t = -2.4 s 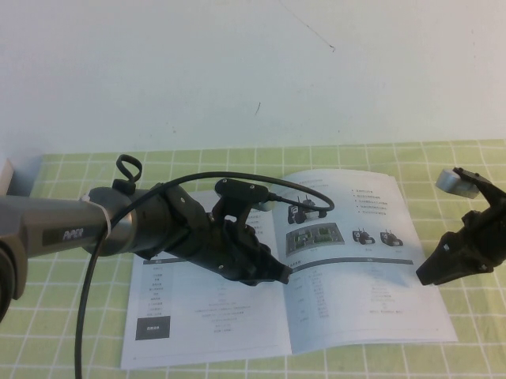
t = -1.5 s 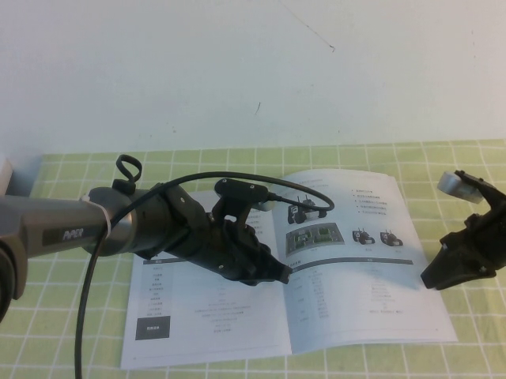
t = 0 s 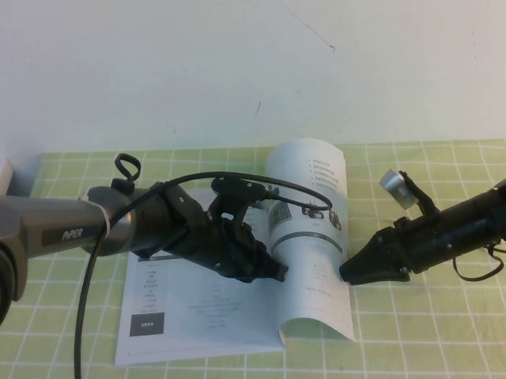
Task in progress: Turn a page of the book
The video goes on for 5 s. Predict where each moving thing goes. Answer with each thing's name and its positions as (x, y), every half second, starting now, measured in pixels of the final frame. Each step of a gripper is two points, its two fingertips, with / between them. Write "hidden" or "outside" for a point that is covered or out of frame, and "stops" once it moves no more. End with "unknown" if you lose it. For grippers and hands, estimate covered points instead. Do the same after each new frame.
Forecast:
open white book: (239, 259) (221, 257) (221, 256) (217, 254) (251, 253) (278, 253) (283, 251) (290, 249) stops
robot's left gripper: (281, 277)/(281, 277) (271, 223)/(271, 223) (264, 233)/(264, 233) (222, 271)/(222, 271) (282, 288)/(282, 288) (298, 254)/(298, 254) (274, 274)/(274, 274) (294, 270)/(294, 270) stops
robot's right gripper: (341, 274)/(346, 277) (334, 263)/(337, 265) (333, 263)/(334, 264) (372, 271)/(372, 271) (388, 281)/(388, 281) (427, 257)/(427, 257) (425, 215)/(426, 215) (436, 223)/(437, 223) (410, 217)/(428, 213) (402, 228)/(418, 226) (389, 228)/(403, 231)

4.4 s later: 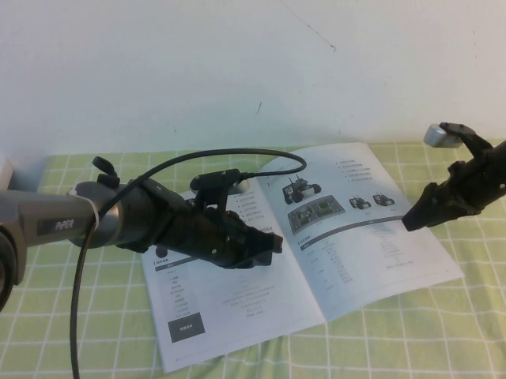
open white book: (291, 249) (291, 250) (290, 250) (290, 250) (290, 250) (291, 250) (289, 250) (282, 251) (274, 251) (256, 251) (233, 252)
robot's left gripper: (297, 272)/(297, 272) (297, 272)/(297, 272) (297, 272)/(297, 272) (297, 272)/(297, 272) (309, 242)/(309, 242) (303, 248)/(303, 248) (307, 253)/(307, 253) (308, 254)/(308, 254) (308, 255)/(308, 255) (308, 255)/(308, 255) (298, 240)/(298, 240)
robot's right gripper: (403, 228)/(420, 225) (391, 230)/(405, 232) (370, 220)/(382, 226) (393, 205)/(394, 205) (441, 222)/(441, 222) (419, 200)/(434, 196) (406, 227)/(420, 220) (393, 222)/(407, 219) (376, 229)/(382, 231) (336, 230)/(341, 231) (314, 221)/(317, 222)

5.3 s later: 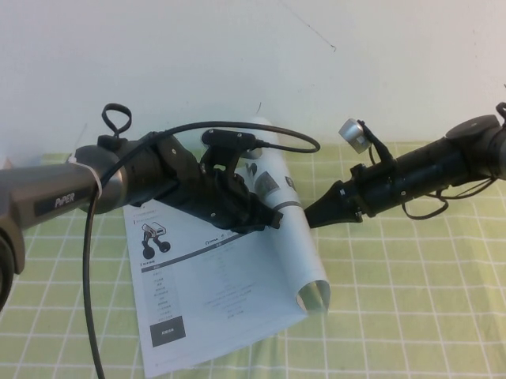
open white book: (224, 251) (217, 250) (213, 249) (222, 247) (228, 251) stops
robot's left gripper: (295, 233)/(296, 233) (286, 238)/(286, 238) (271, 248)/(271, 248) (254, 213)/(254, 213) (235, 135)/(235, 136) (248, 103)/(248, 103) (247, 144)/(247, 144) (202, 87)/(202, 87) (182, 176)/(182, 176) (242, 359)/(242, 360) (273, 336)/(273, 336)
robot's right gripper: (301, 219)/(304, 220) (277, 202)/(279, 203) (272, 183)/(274, 185) (247, 192)/(249, 193) (213, 212)/(215, 212) (178, 240)/(179, 240) (186, 268)/(187, 267) (202, 243)/(204, 242) (195, 235)/(197, 234) stops

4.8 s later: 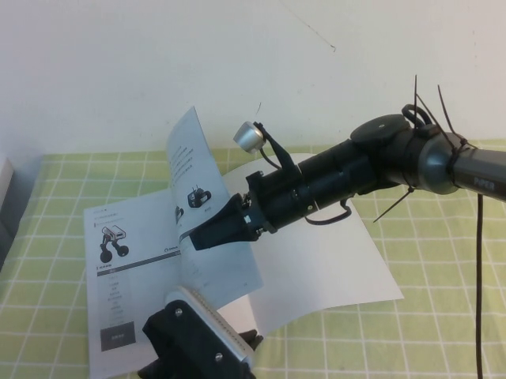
open white book: (230, 252) (230, 252) (229, 252) (229, 253) (229, 254) (243, 256) stops
robot's left gripper: (271, 356)/(271, 356) (293, 330)/(293, 330) (253, 320)/(253, 320) (256, 326)/(256, 326) (234, 325)/(234, 325) (244, 278)/(244, 278) (193, 246)/(193, 246) (41, 223)/(41, 223) outside stops
robot's right gripper: (195, 235)/(197, 234) (195, 235)/(197, 234) (196, 230)/(198, 229) (263, 166)/(265, 164) (293, 243)/(293, 243) (308, 246)/(308, 246) (353, 242)/(353, 242) (359, 183)/(359, 183) (392, 190)/(392, 190) (475, 174)/(475, 174) outside

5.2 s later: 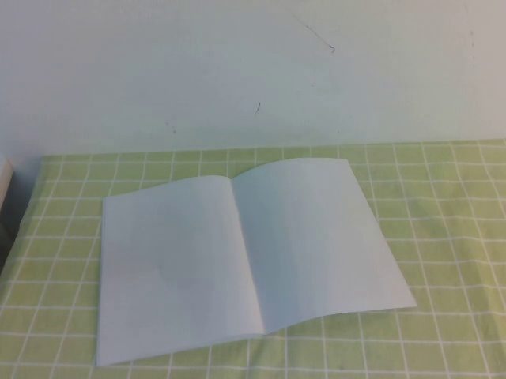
robot's left gripper: outside outside outside outside outside outside (20, 268)/(20, 268) outside outside outside outside

